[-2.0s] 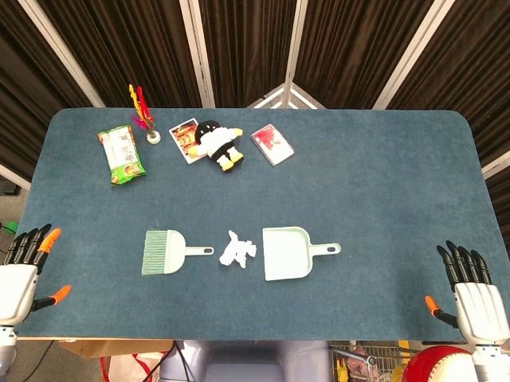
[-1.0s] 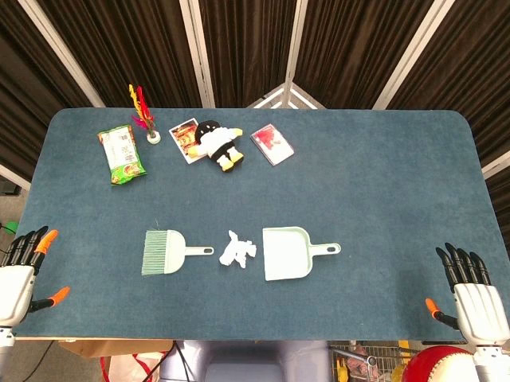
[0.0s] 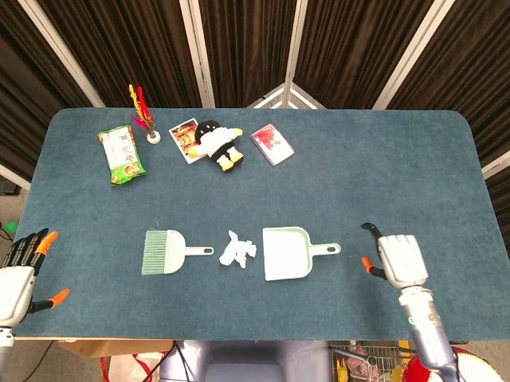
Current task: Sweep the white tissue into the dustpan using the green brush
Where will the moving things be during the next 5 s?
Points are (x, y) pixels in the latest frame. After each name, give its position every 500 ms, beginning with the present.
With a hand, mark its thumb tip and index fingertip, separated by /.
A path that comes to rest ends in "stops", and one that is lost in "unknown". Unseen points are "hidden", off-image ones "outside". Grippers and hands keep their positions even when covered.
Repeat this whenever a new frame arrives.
pale green dustpan: (292, 252) (292, 252) (292, 252) (292, 253) (291, 254) (294, 250) (299, 250) (302, 250) stops
left robot hand: (68, 290)/(57, 233) (64, 291)/(51, 233) (61, 293)/(48, 235) (63, 292)/(51, 235) (71, 284)/(60, 229) (98, 257)/(89, 211) (136, 241)/(131, 210) (169, 246)/(169, 226) (185, 258)/(187, 239) (192, 260)/(194, 244) (199, 256)/(200, 244)
right robot hand: (363, 258)/(363, 227) (331, 259)/(329, 234) (326, 260)/(324, 239) (324, 259)/(322, 242) (323, 257)/(321, 243) (327, 254)/(325, 241) (332, 252)/(329, 239) (335, 252)/(332, 239) stops

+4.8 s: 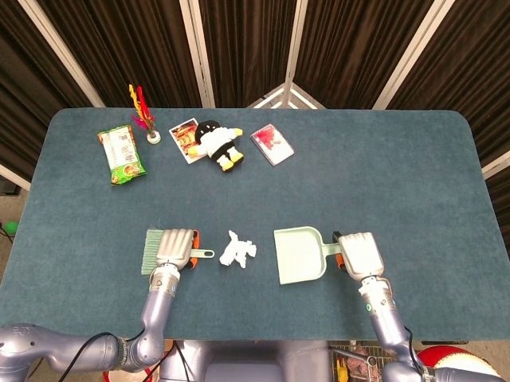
green hand brush: (171, 252) (185, 247) (199, 245) (223, 244) (249, 243) (265, 234) (260, 220) (246, 231) (262, 240) (280, 242) (262, 234)
pale green dustpan: (305, 254) (305, 250) (299, 249) (299, 249) (298, 251) (296, 252) (292, 255) (287, 258) (287, 260) (290, 260) (293, 258)
crumpled white tissue: (237, 251) (237, 251) (237, 251) (238, 251) (251, 250) (268, 247) (270, 246) (265, 248) (272, 253) (289, 255) (295, 251)
left robot hand: (194, 260)/(196, 247) (205, 250)/(205, 239) (219, 247)/(219, 235) (243, 246)/(243, 234) (269, 245)/(267, 232) (281, 236)/(280, 223) (272, 222)/(269, 209) (257, 233)/(255, 220) (273, 244)/(273, 231) (291, 247)/(290, 234) (274, 239)/(273, 227)
right robot hand: (338, 255)/(335, 242) (337, 254)/(334, 241) (331, 253)/(329, 240) (330, 254)/(328, 240) (329, 255)/(326, 241) (327, 257)/(324, 242) (323, 259)/(320, 244) (318, 262)/(315, 248) (318, 264)/(315, 250) (320, 264)/(317, 249) (324, 262)/(321, 248)

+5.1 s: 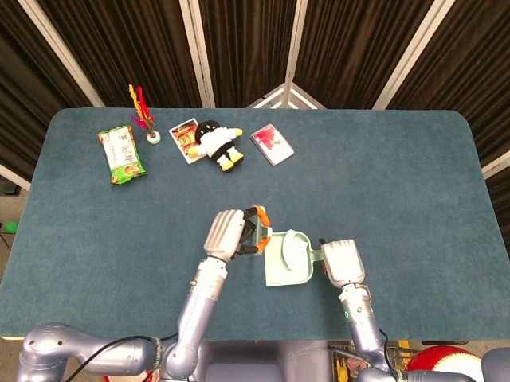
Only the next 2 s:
green hand brush: (257, 232) (233, 210) (201, 200) (162, 209) (190, 232)
left robot hand: (269, 237)/(268, 225) (240, 223)/(239, 209) (207, 211)/(206, 197) (171, 217)/(173, 206) (190, 247)/(205, 193)
right robot hand: (324, 262)/(322, 247) (327, 265)/(324, 243) (329, 264)/(319, 225) (333, 263)/(323, 223) (336, 262)/(328, 220)

